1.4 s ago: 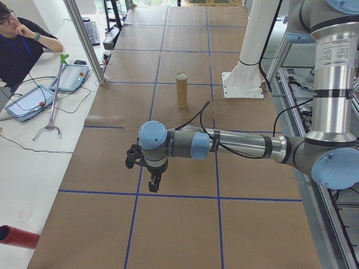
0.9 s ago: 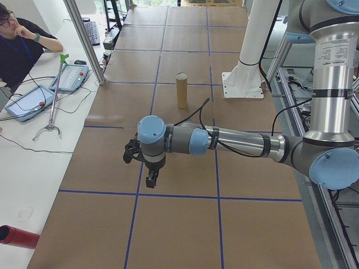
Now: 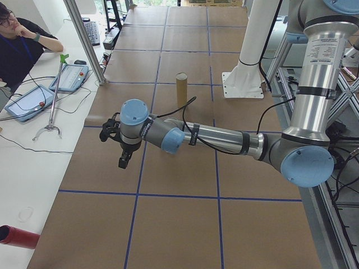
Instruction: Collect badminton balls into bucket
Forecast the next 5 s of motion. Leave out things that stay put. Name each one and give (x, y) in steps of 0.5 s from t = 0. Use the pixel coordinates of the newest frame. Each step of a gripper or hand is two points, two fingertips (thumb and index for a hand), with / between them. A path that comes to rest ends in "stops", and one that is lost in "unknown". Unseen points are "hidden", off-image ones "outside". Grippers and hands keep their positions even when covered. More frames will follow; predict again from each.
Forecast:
white shuttlecock: hidden hidden hidden hidden hidden hidden hidden (175, 137) (168, 124) (163, 108) (171, 82)
black robot gripper: (122, 168)/(124, 165) (139, 163)/(141, 160) (155, 159)/(158, 155) (168, 155)/(171, 152) (176, 155)/(178, 150) (177, 152)/(178, 148) (177, 149)/(178, 146) (174, 137)/(175, 134) (167, 122)/(169, 119) (162, 105)/(164, 102) (169, 76)/(172, 73)

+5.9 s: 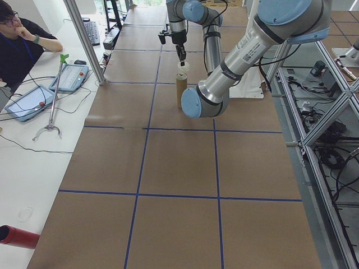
white shuttlecock: (183, 67) (182, 71) (182, 74) (181, 76) hidden hidden hidden (181, 76) stops
black robot gripper: (182, 62)/(183, 59) (183, 64)/(183, 59) (184, 66)/(182, 60) (175, 74)/(174, 67) (155, 92)/(157, 82) (139, 111)/(143, 101) (144, 146)/(147, 138) (149, 180)/(152, 175) (153, 196)/(155, 192) (156, 198)/(157, 194) (156, 200)/(158, 196)
person's hand with wristwatch: (15, 32)/(17, 22) (16, 27)/(16, 19) (17, 22)/(15, 16) (19, 21)/(15, 15) (22, 25)/(16, 16) (25, 28)/(17, 17) (25, 25)/(16, 14) (25, 23)/(15, 11) stops

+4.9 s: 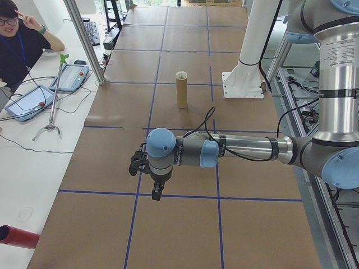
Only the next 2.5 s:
person's hand with wristwatch: (24, 22)/(14, 11) (24, 22)/(17, 14) (24, 21)/(19, 17) (27, 25)/(25, 23) (48, 47)/(50, 47) (60, 60)/(65, 61)

